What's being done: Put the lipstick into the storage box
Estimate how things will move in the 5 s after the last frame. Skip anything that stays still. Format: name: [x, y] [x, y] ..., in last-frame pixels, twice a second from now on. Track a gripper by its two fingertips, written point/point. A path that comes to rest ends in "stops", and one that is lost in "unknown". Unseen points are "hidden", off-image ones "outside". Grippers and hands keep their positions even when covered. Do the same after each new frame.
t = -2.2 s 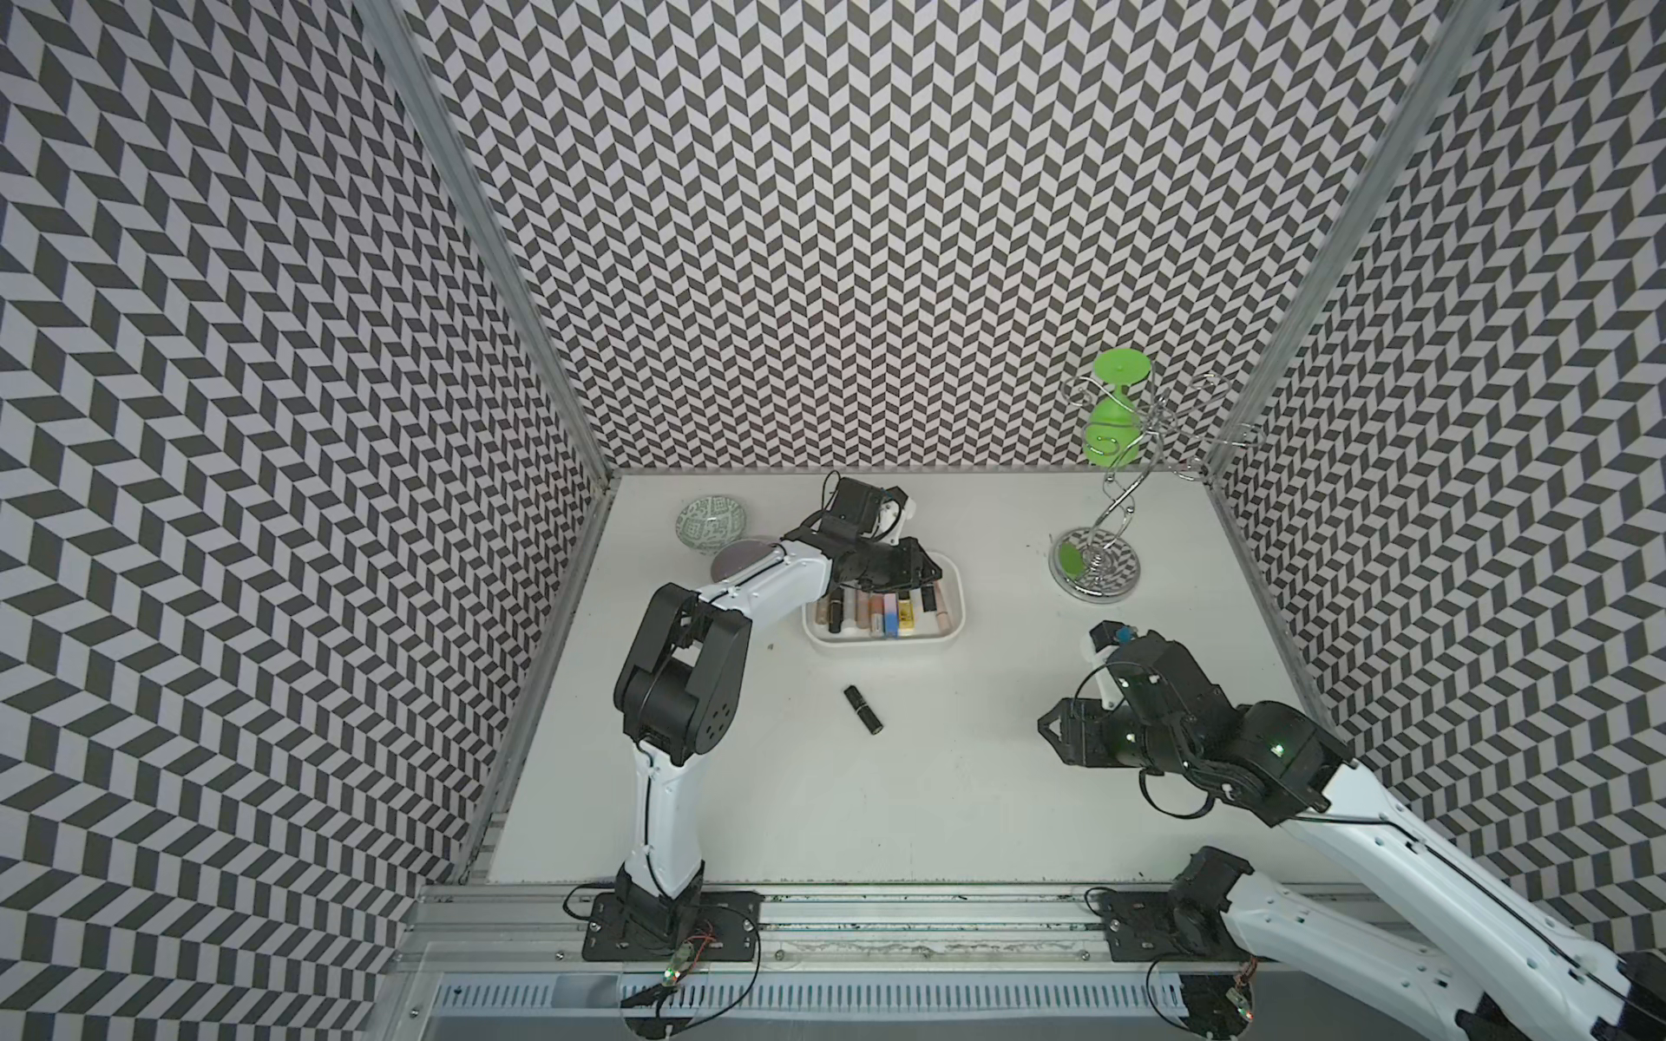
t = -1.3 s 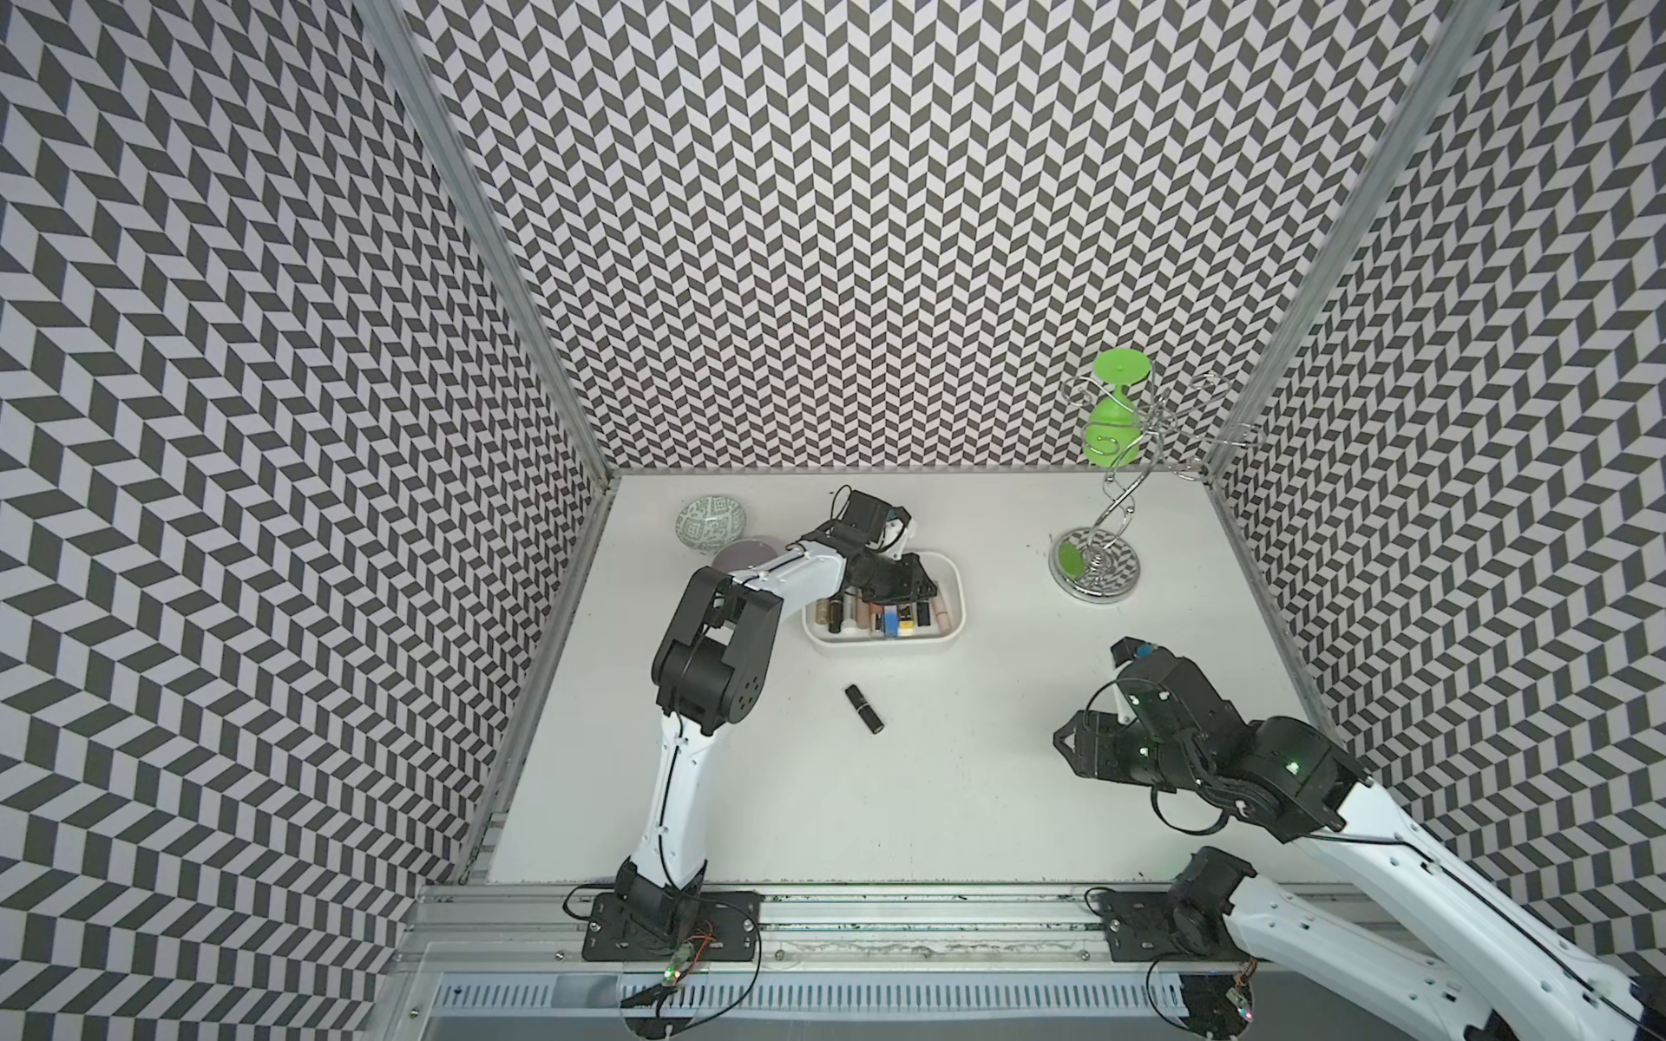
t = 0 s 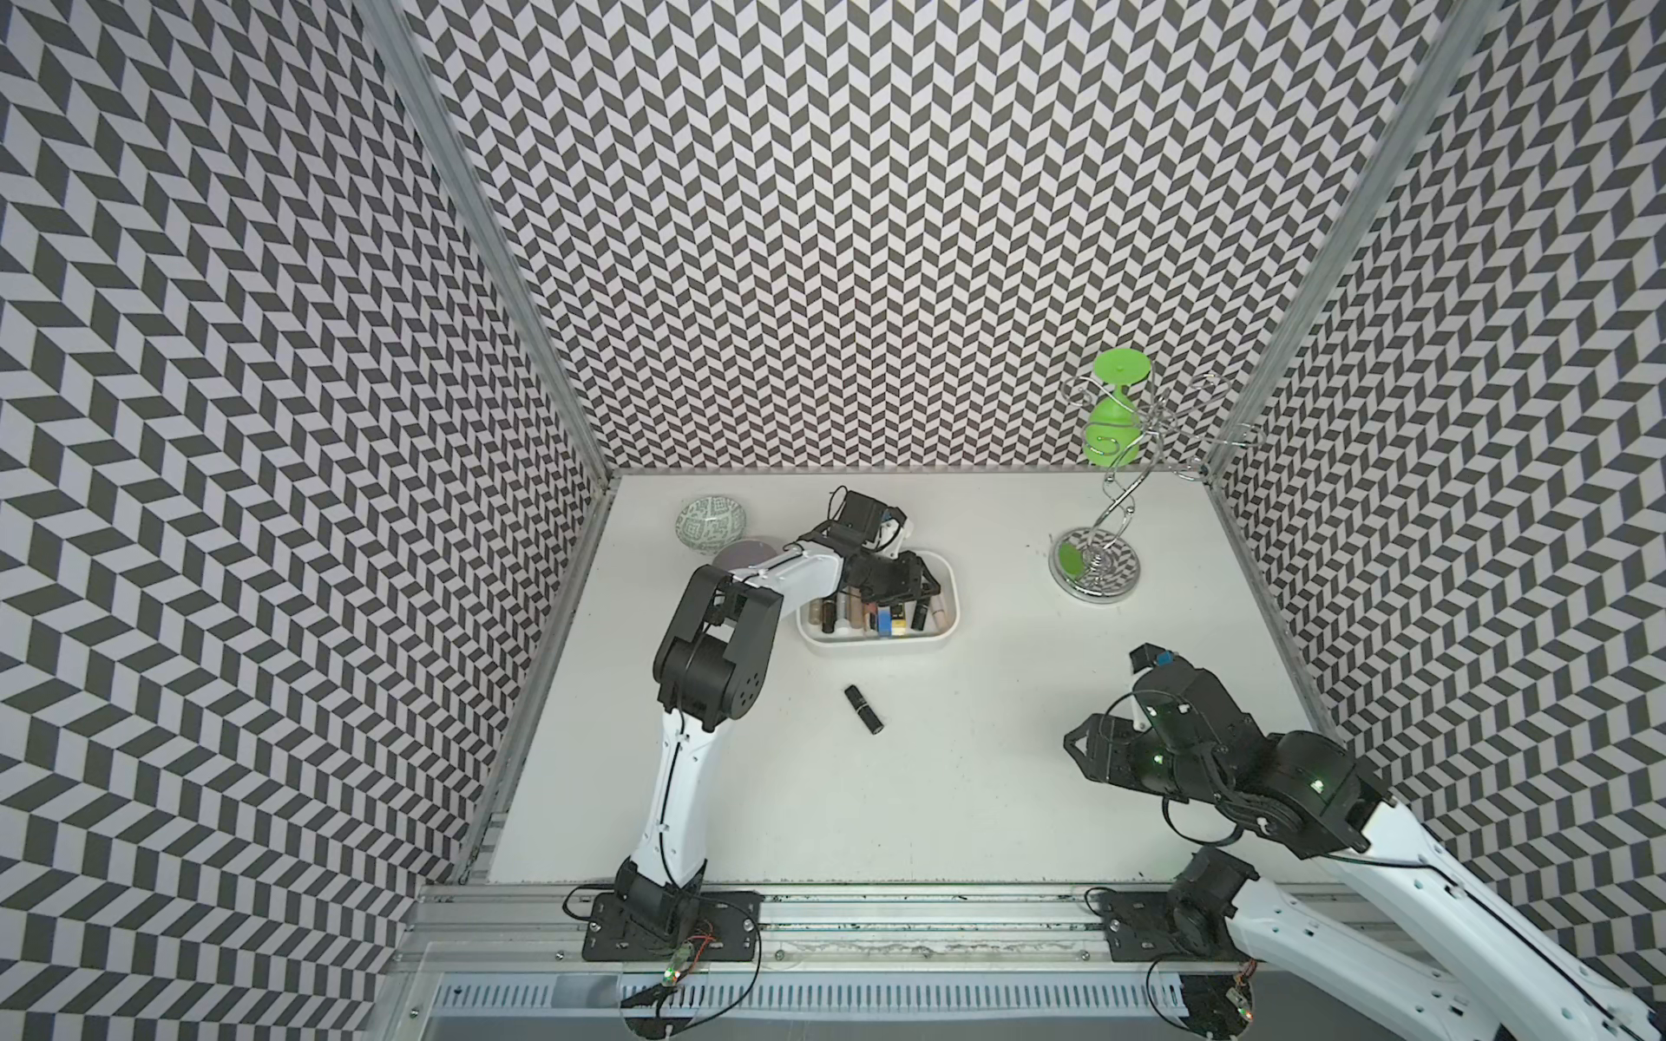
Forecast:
robot's left gripper: [920, 592]/[940, 587] [915, 580]/[942, 573] [910, 556]/[939, 550] [847, 590]/[878, 587] [788, 665]/[824, 663] [773, 716]/[812, 704] [766, 717]/[806, 700] [760, 724]/[802, 706] [756, 723]/[799, 705] [757, 721]/[800, 701] [783, 723]/[819, 703]
robot's right gripper: [1066, 742]/[1104, 751] [1063, 741]/[1103, 747] [1056, 735]/[1094, 741] [1001, 719]/[1035, 722] [897, 730]/[930, 723] [848, 725]/[881, 709] [861, 742]/[891, 723] [853, 733]/[879, 717] [860, 725]/[875, 716] [884, 737]/[897, 729] [927, 750]/[941, 743]

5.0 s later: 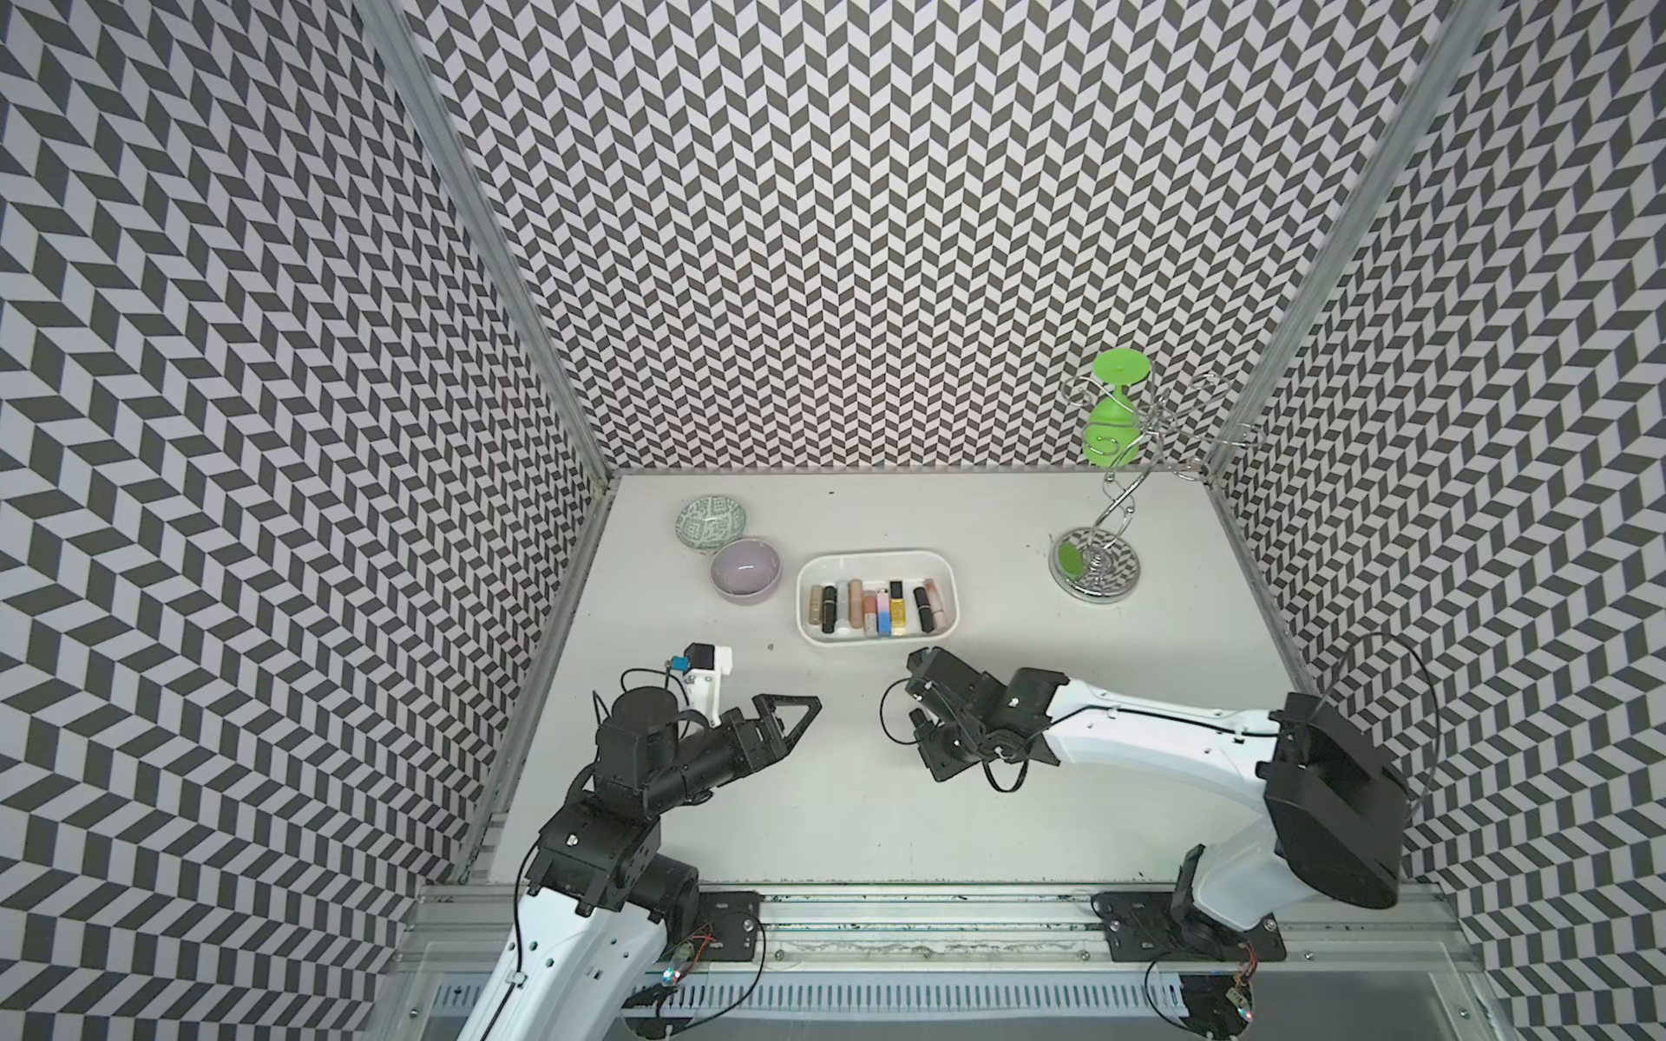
black lipstick: hidden [961, 690] [952, 656] [923, 639] [906, 638] [896, 637] [893, 632] [879, 630] [856, 630] hidden hidden
robot's left gripper: [783, 723]/[819, 703] [829, 735]/[846, 720] [862, 715]/[874, 705] [884, 647]/[886, 655] [893, 613]/[896, 625] [900, 613]/[902, 619] [905, 611]/[908, 614] [902, 613]/[906, 617] [860, 610]/[870, 611] [807, 649]/[821, 650] [819, 635]/[834, 637]
robot's right gripper: [927, 750]/[941, 743] [965, 713]/[978, 711] [948, 664]/[958, 663] [919, 644]/[920, 642] [905, 646]/[904, 643] [889, 651]/[888, 649] [882, 646]/[881, 642] [881, 653]/[882, 645] [878, 670]/[884, 662] [850, 719]/[878, 696] [928, 709]/[969, 686]

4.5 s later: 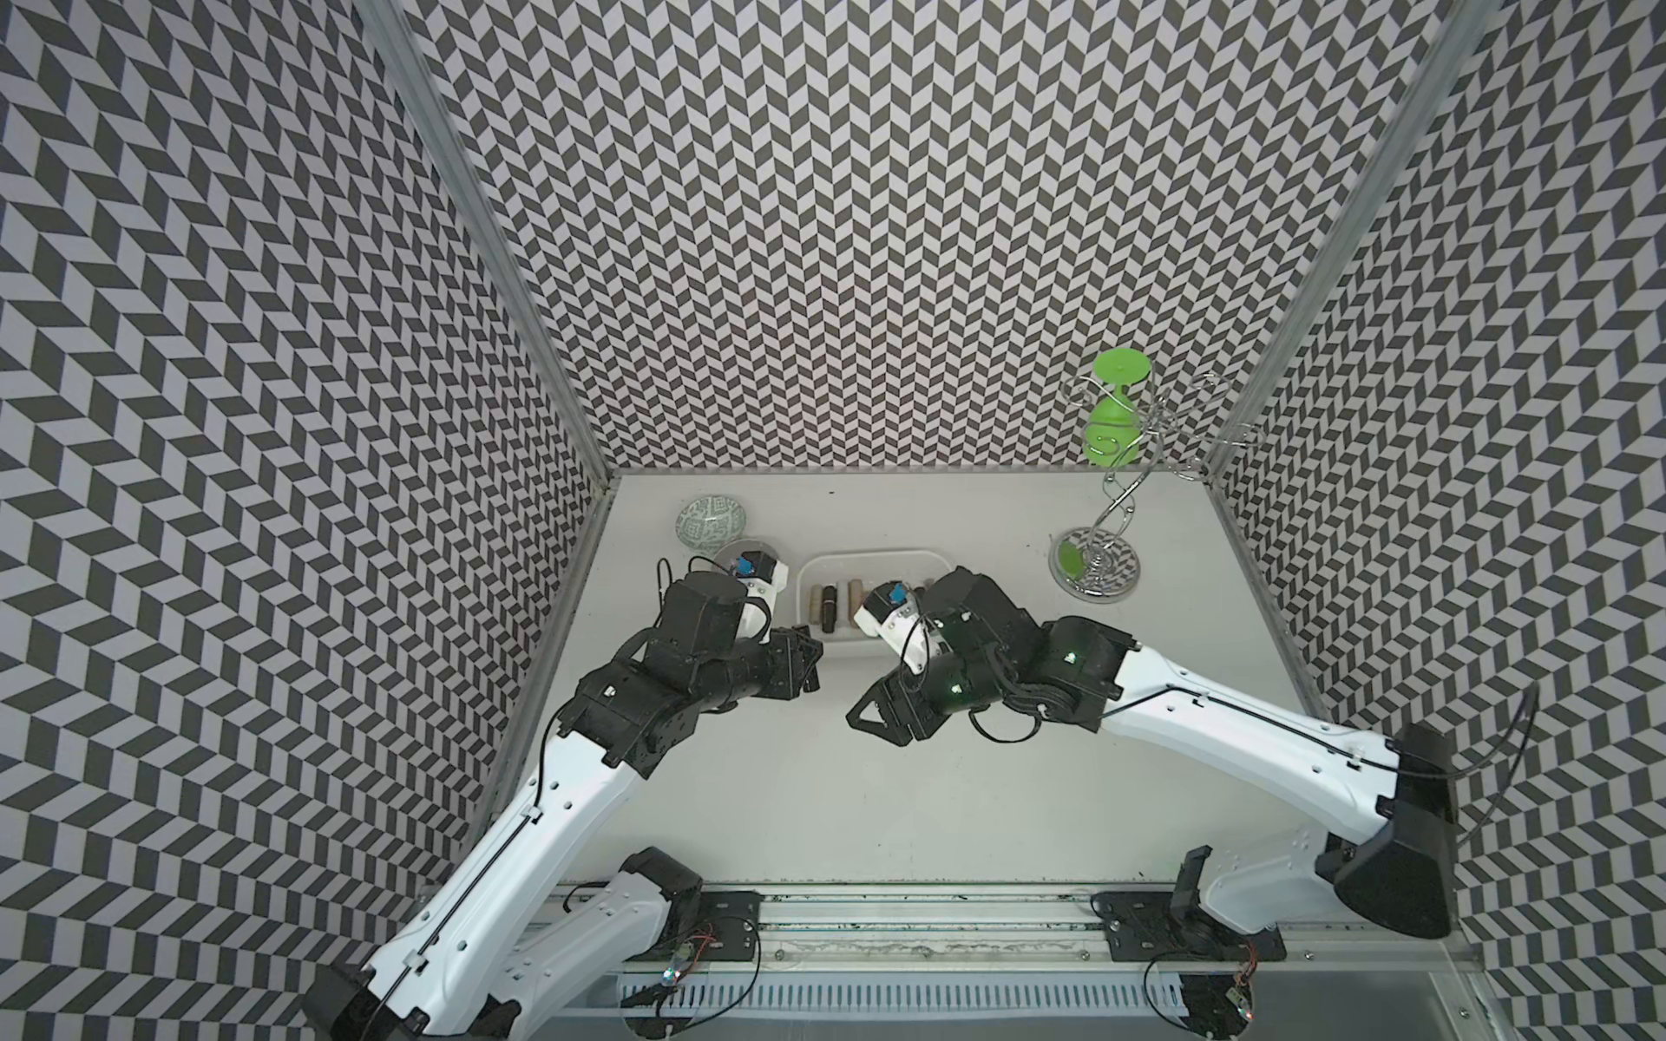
robot's left gripper: [807, 649]/[821, 650] [819, 635]/[834, 637] [875, 581]/[888, 583] [907, 584]/[919, 585] [915, 595]/[926, 596] [910, 594]/[920, 594] [905, 592]/[920, 592] [903, 592]/[922, 591] [884, 572]/[933, 572] [886, 548]/[934, 547] [878, 527]/[918, 520]
robot's right gripper: [850, 719]/[878, 696] [928, 709]/[969, 686] [999, 680]/[1044, 671] [998, 661]/[1042, 653] [980, 641]/[1020, 624] [974, 645]/[1015, 627] [970, 643]/[1011, 626] [971, 643]/[1011, 626] [973, 645]/[1012, 629] [970, 647]/[1008, 631] [963, 640]/[998, 622]

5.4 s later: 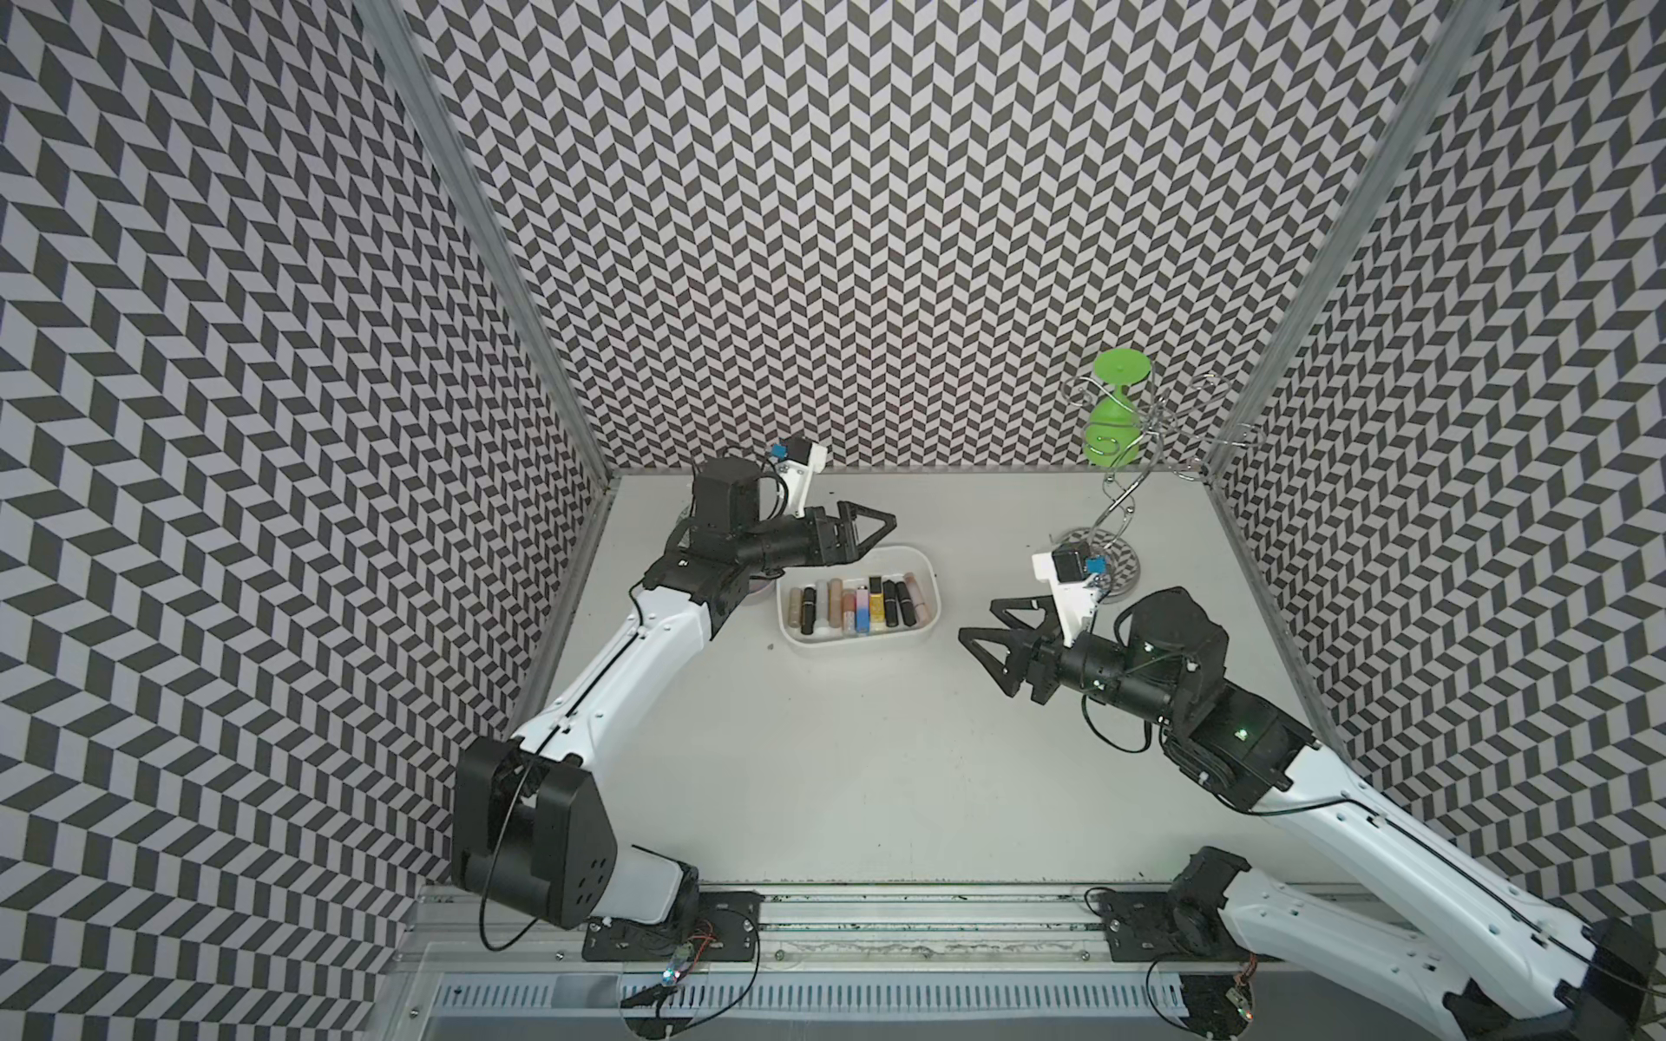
robot's left gripper: [855, 526]/[894, 521] [803, 565]/[851, 563] [734, 638]/[790, 643] [698, 640]/[764, 652] [686, 635]/[757, 633] [663, 636]/[731, 624] [624, 639]/[690, 615] [643, 612]/[709, 595] [658, 604]/[723, 594] stops
robot's right gripper: [960, 633]/[991, 607] [959, 653]/[986, 622] [996, 669]/[1027, 640] [1035, 641]/[1089, 628] [1049, 639]/[1116, 634] [1094, 590]/[1161, 599] [1096, 587]/[1158, 596] [1085, 572]/[1147, 577] [1086, 577]/[1148, 579] [1093, 587]/[1157, 590] [1094, 592]/[1158, 593]

